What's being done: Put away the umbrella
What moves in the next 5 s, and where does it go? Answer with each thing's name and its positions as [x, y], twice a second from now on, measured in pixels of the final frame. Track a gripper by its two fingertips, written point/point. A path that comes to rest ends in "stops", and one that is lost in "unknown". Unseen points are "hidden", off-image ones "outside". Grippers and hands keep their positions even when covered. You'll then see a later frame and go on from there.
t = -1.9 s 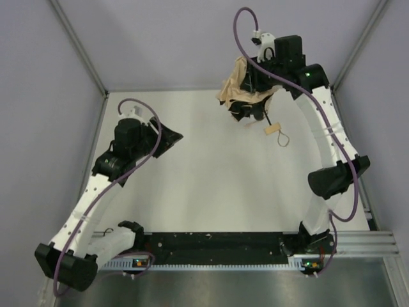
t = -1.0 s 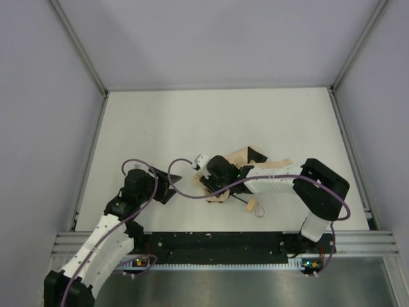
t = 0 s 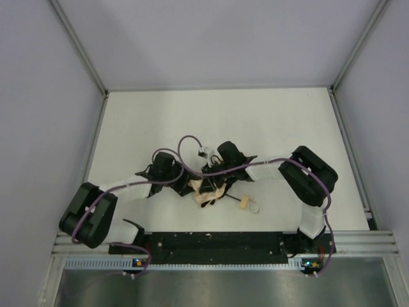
beige and black folding umbrella: [219, 183] [220, 182] [219, 181] [219, 180] [218, 178] [209, 180] [208, 182] [207, 182] [211, 179] stops
robot's left gripper: [195, 188]/[200, 179] [198, 182]/[201, 178] [195, 181]/[199, 177] [193, 182]/[196, 178] [191, 181]/[194, 176] [179, 185]/[190, 167] [183, 184]/[191, 166] [182, 190]/[191, 170] [191, 180]/[195, 172] [190, 174]/[193, 170] [188, 175]/[191, 171]
robot's right gripper: [200, 193]/[203, 190] [201, 189]/[206, 184] [202, 178]/[215, 165] [203, 195]/[215, 182] [201, 191]/[205, 187] [195, 196]/[198, 193] [198, 199]/[200, 196] [198, 192]/[201, 191] [198, 188]/[201, 187] [198, 175]/[210, 166] [193, 183]/[203, 167]

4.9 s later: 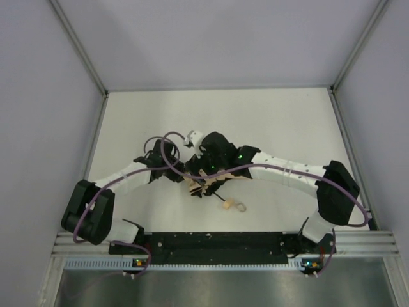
beige and black folding umbrella: [211, 177] [212, 175] [211, 174] [211, 175] [212, 175] [215, 175] [217, 174] [219, 171] [220, 174] stops
robot's left gripper: [188, 176]/[191, 171] [189, 176]/[192, 171] [188, 177]/[191, 172] [185, 181]/[195, 164] [194, 183]/[204, 168] [201, 176]/[204, 171] [200, 169]/[204, 165] [203, 165]/[207, 161] [204, 169]/[208, 165] stops
robot's right gripper: [194, 178]/[206, 163] [196, 190]/[205, 175] [199, 184]/[201, 181] [202, 185]/[205, 181] [201, 186]/[204, 183] [203, 183]/[206, 180] [218, 158]/[235, 159] [235, 171]/[250, 185] [243, 178]/[246, 181] [249, 161]/[249, 161] [246, 154]/[249, 154]

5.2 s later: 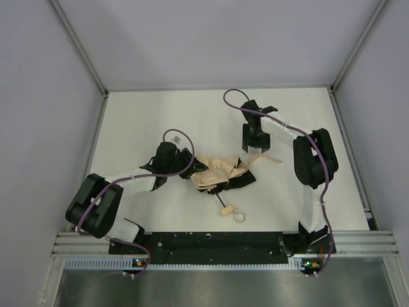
beige and black folding umbrella: [221, 175] [221, 175] [221, 175] [220, 175] [217, 175] [216, 175] [215, 172] [213, 173] [212, 173] [213, 174] [213, 176]
robot's left gripper: [203, 171]/[207, 168] [203, 171]/[207, 168] [202, 171]/[206, 168] [200, 172]/[204, 168] [199, 175]/[203, 171] [198, 175]/[202, 171] [197, 174]/[201, 169] [188, 175]/[197, 159] [191, 178]/[201, 162] [200, 170]/[202, 165] [199, 173]/[203, 168]
robot's right gripper: [249, 152]/[261, 152] [259, 156]/[273, 161] [266, 147]/[275, 150] [235, 156]/[254, 152] [203, 180]/[215, 170] [201, 192]/[213, 179] [206, 182]/[208, 179] [207, 183]/[209, 180] [202, 184]/[204, 183] [201, 183]/[204, 183] [203, 178]/[216, 170]

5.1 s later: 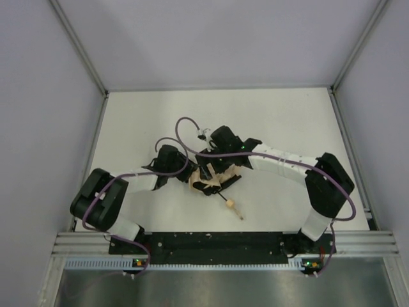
beige and black folding umbrella: [213, 177] [212, 175] [211, 175] [214, 178] [217, 180] [216, 177] [215, 163] [215, 153] [215, 144] [215, 135] [211, 144]
robot's left gripper: [199, 174]/[203, 168] [197, 175]/[200, 169] [193, 178]/[200, 166] [195, 184]/[204, 167] [204, 177]/[206, 170] [201, 171]/[204, 166] [204, 155]/[207, 151] [206, 148]/[208, 145] [206, 144]/[209, 142] [205, 126]/[208, 123] [197, 138]/[200, 133]
robot's right gripper: [202, 178]/[215, 168] [202, 185]/[211, 175] [203, 181]/[206, 178] [204, 185]/[207, 183] [205, 186]/[207, 185] [209, 171]/[225, 165] [235, 157]/[248, 168] [242, 159]/[251, 172] [240, 151]/[253, 159] [233, 157]/[242, 156] [242, 139]/[242, 139]

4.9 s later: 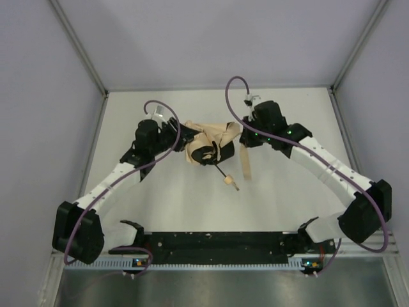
beige and black folding umbrella: [212, 144] [204, 144] [200, 134] [193, 174] [192, 177] [191, 177] [190, 174] [190, 174] [189, 177] stops
robot's left gripper: [197, 137]/[201, 133] [191, 145]/[194, 140] [187, 125]/[189, 119] [179, 174]/[182, 168] [177, 175]/[180, 171] [176, 175]/[179, 170] [174, 173]/[176, 167] [174, 175]/[176, 169] [172, 179]/[175, 173] stops
robot's right gripper: [241, 141]/[241, 141] [229, 114]/[229, 114] [221, 86]/[221, 86] [208, 153]/[219, 146] [218, 148]/[232, 156] [217, 147]/[225, 158] [216, 122]/[216, 122] [227, 144]/[227, 144] [229, 151]/[243, 151] [183, 170]/[192, 157] [178, 188]/[185, 173]

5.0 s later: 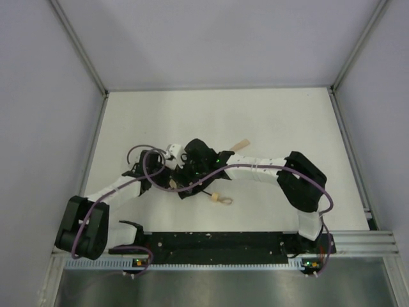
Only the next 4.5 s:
beige and black folding umbrella: [191, 178] [193, 176] [194, 174] [198, 175] [199, 176] [199, 177] stops
robot's left gripper: [175, 180]/[178, 173] [176, 179]/[179, 172] [170, 182]/[179, 165] [180, 180]/[187, 164] [187, 175]/[189, 169] [185, 178]/[189, 171] [184, 181]/[188, 174] [184, 182]/[188, 175] [179, 183]/[185, 173] [176, 187]/[186, 169]
robot's right gripper: [179, 188]/[185, 174] [186, 183]/[187, 180] [189, 179]/[191, 176] [190, 181]/[192, 178] [191, 182]/[192, 181] [191, 171]/[203, 162] [187, 183]/[195, 167] [185, 184]/[193, 172] [185, 181]/[188, 177] [187, 181]/[189, 179]

